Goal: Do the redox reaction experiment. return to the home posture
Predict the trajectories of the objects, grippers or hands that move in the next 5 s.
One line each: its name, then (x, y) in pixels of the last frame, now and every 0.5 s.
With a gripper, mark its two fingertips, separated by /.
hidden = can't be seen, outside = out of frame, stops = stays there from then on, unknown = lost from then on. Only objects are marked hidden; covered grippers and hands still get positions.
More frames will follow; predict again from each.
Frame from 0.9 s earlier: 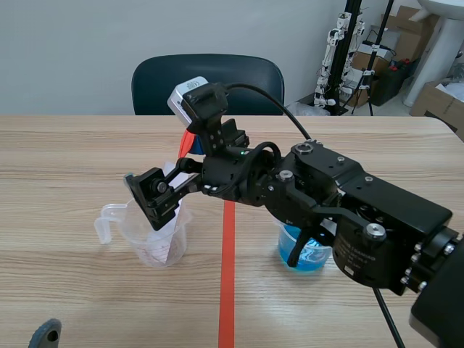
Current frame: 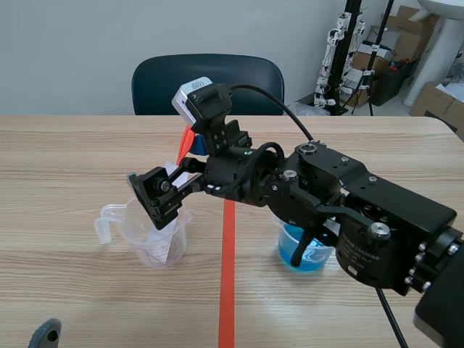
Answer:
robot's left gripper: outside/(49, 332) outside/(48, 332) outside outside outside/(21, 212) outside/(55, 221) outside/(49, 258) outside/(49, 268) outside/(49, 269) outside/(47, 266) outside/(39, 267)
robot's right gripper: (142, 172)/(195, 146) (142, 169)/(195, 141) (124, 55)/(191, 24) (240, 38)/outside (299, 85)/(380, 35) (331, 123)/(424, 63) (362, 154)/(453, 92) (365, 143)/(460, 80) (373, 191)/(463, 128) (381, 219)/outside (382, 221)/outside

